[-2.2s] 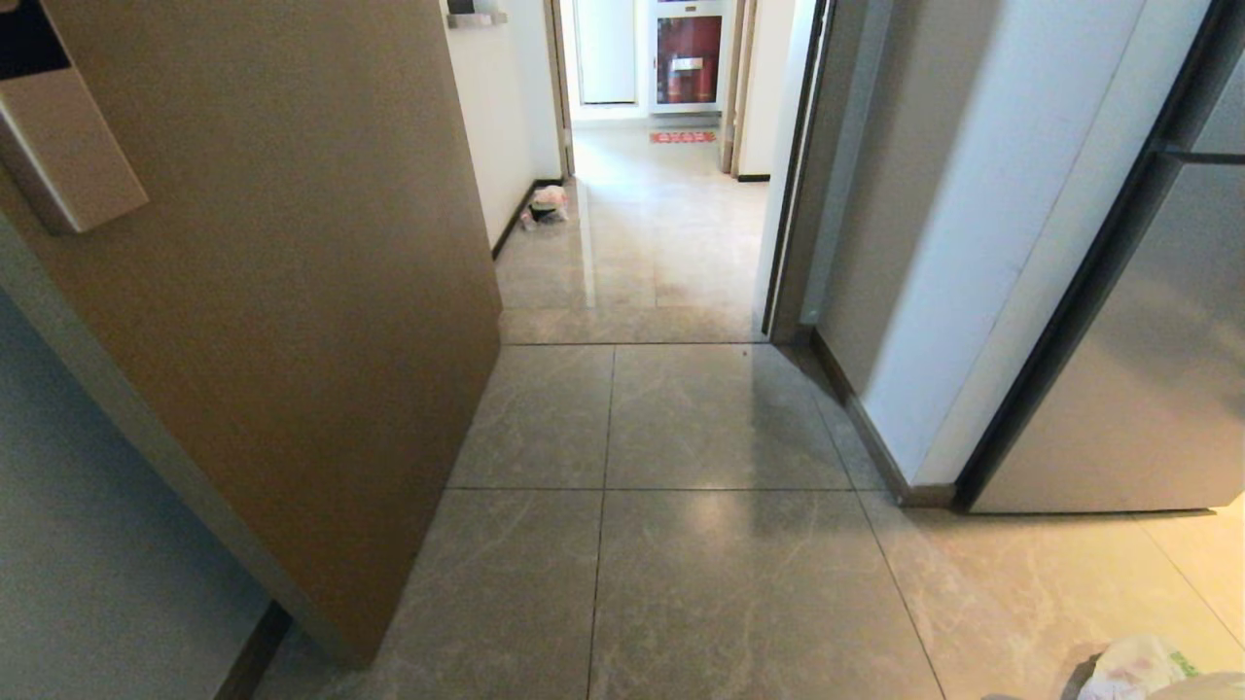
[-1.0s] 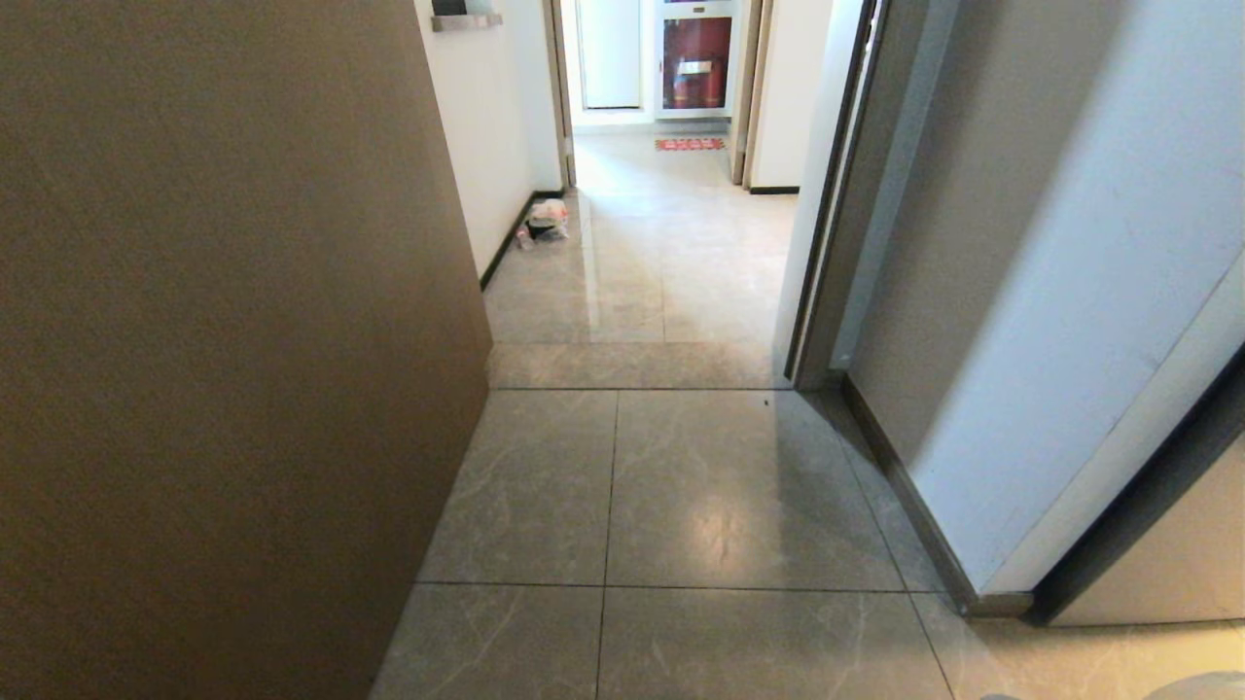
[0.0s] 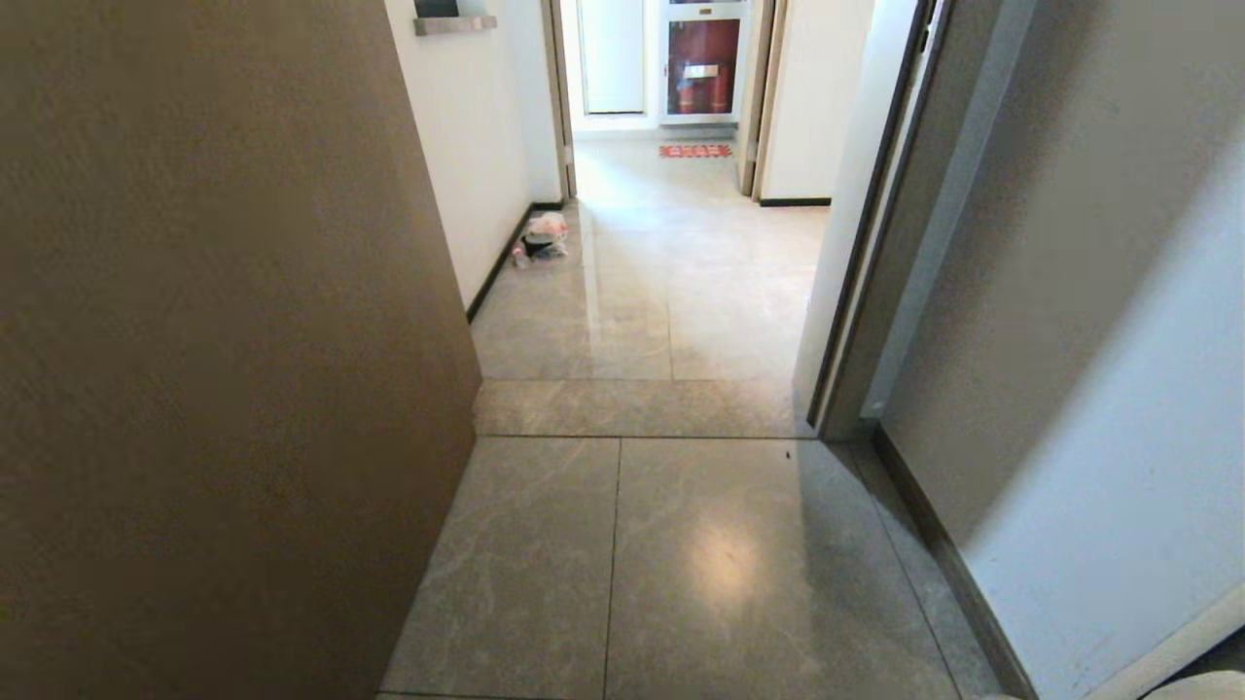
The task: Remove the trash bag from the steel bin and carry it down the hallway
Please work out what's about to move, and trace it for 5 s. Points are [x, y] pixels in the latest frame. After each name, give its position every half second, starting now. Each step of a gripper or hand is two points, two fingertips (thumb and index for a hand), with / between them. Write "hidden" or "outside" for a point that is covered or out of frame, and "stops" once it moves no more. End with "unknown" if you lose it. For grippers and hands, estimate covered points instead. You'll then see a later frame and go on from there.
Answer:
human hand on the left: outside outside [724, 93]/[729, 103] [667, 95]/[663, 105] [585, 119]/[576, 128] [636, 130]/[640, 142] outside outside outside outside outside
human hand on the right: outside outside [889, 25]/[893, 47] [916, 33]/[907, 58] [832, 50]/[842, 69] [868, 78]/[867, 95] [1024, 91]/[1020, 108] outside outside outside outside

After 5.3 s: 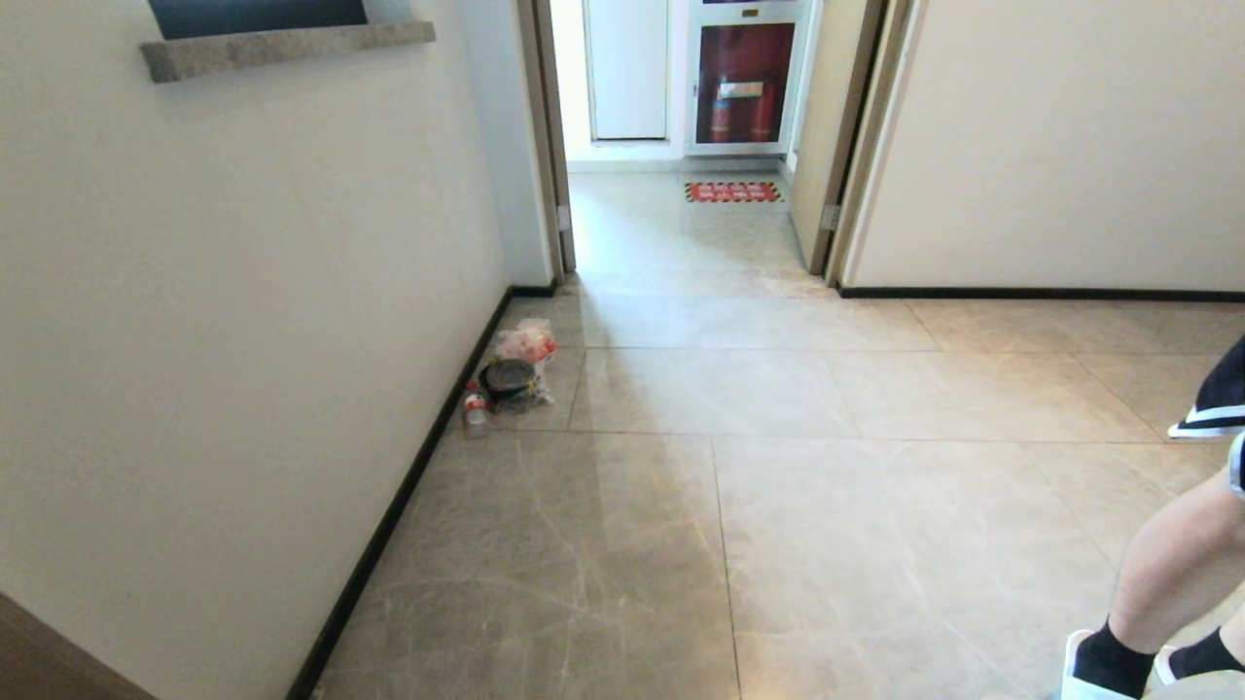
translucent white trash bag: [1194, 692] [1194, 692] [1194, 692] [1194, 692] [1194, 692] [1194, 692] [1194, 692] [1194, 692] [1155, 685] hidden [1148, 682]

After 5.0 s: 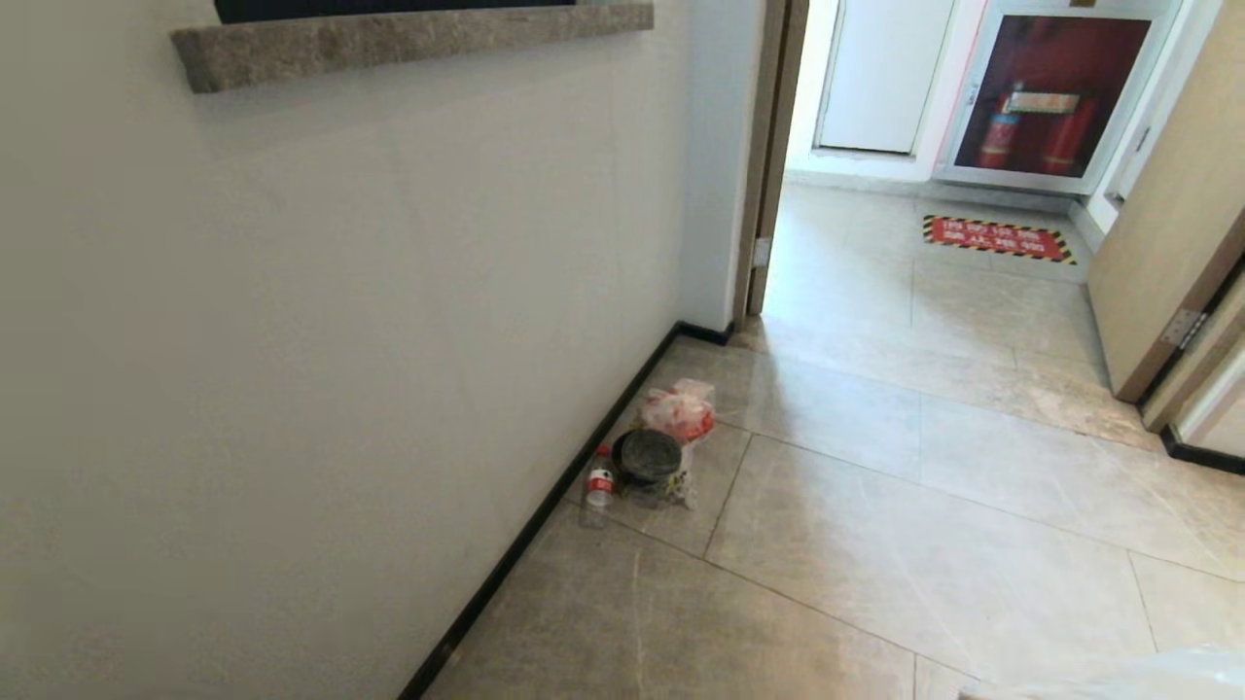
translucent white trash bag: [1148, 682] [1177, 687] [1187, 690] [1181, 689] [1175, 688] [1172, 686] [1176, 685] stops

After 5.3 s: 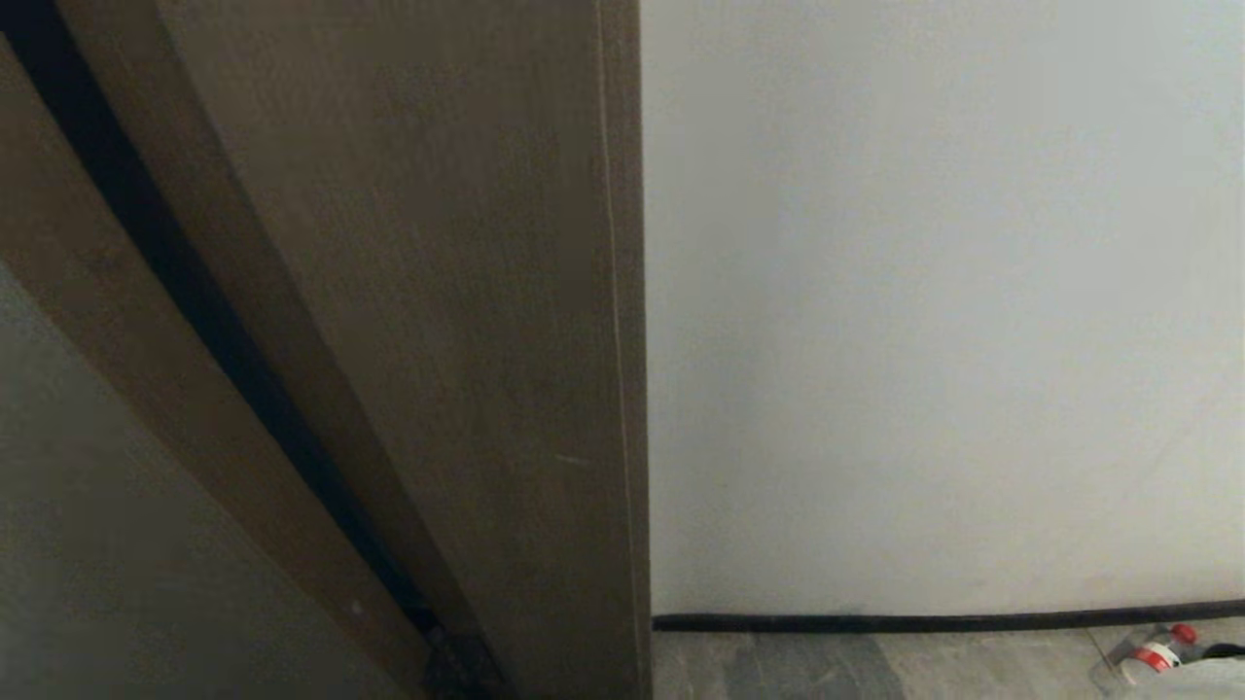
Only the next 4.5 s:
translucent white trash bag: [1191, 686] [1175, 684] [1160, 682] [1145, 678] [1137, 676] [1133, 669] [1132, 651] [1102, 628] [1031, 604] [1031, 611]
robot's right gripper: outside outside outside outside outside outside outside [1138, 576]/[1141, 575] [1052, 557]/[1054, 556] [1038, 571]/[1041, 569]

